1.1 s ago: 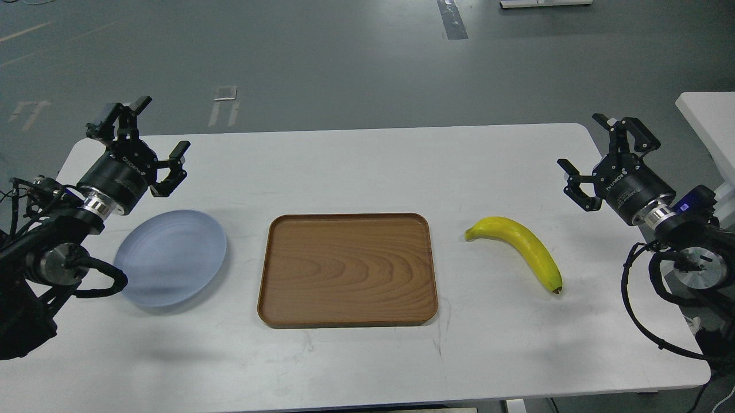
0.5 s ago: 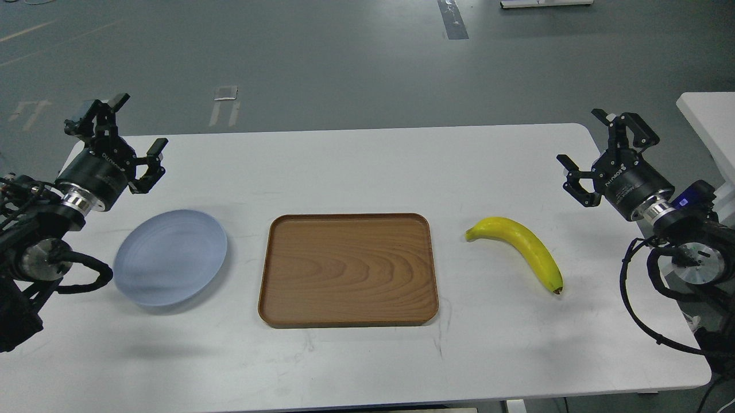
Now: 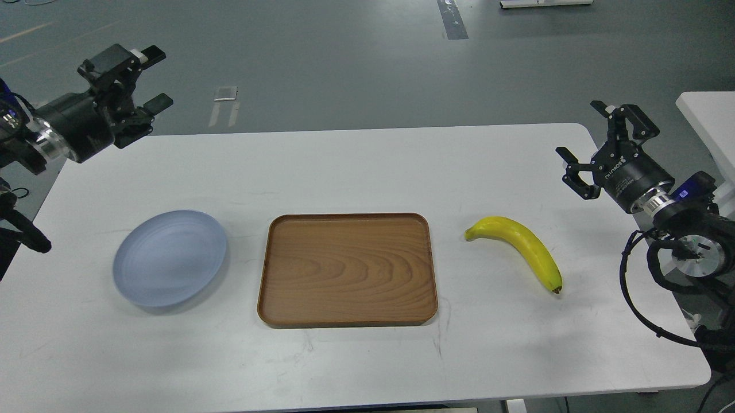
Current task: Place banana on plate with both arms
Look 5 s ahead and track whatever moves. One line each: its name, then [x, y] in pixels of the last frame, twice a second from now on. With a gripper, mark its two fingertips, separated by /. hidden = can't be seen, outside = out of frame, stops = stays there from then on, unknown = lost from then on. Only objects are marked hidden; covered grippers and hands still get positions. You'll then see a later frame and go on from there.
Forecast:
light blue plate: [170, 258] [170, 258] [170, 258] [170, 258] [172, 250] [189, 227] [259, 240] [328, 253] [374, 263] stops
robot's left gripper: [168, 49]/[173, 91] [169, 198]/[132, 187] [130, 245]/[94, 240] [126, 255]/[109, 254] [119, 253]/[119, 253] [159, 195]/[159, 195] [300, 189]/[300, 189] [332, 217]/[332, 217] [344, 225]/[344, 225] [357, 224]/[326, 207] [277, 88]/[266, 122]

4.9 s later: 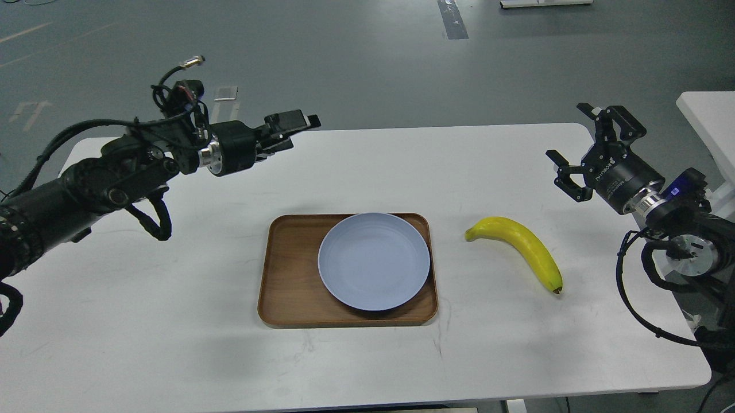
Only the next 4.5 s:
yellow banana: [519, 248] [519, 248] [519, 248] [519, 248] [519, 248] [493, 203] [430, 215] [394, 233] [388, 237] [381, 242]
robot's left gripper: [323, 125]/[298, 144] [158, 88]/[186, 131] [159, 112]/[191, 151] [157, 110]/[189, 149] [149, 109]/[181, 148] [148, 107]/[180, 147] [149, 104]/[181, 144] stops
robot's right gripper: [582, 106]/[551, 149] [565, 120]/[543, 164] [530, 159]/[553, 179] [531, 234]/[565, 218] [526, 251]/[533, 246] [528, 218]/[528, 218] [433, 221]/[433, 221] [396, 243]/[401, 238] [382, 244]/[410, 220] [440, 122]/[465, 141]

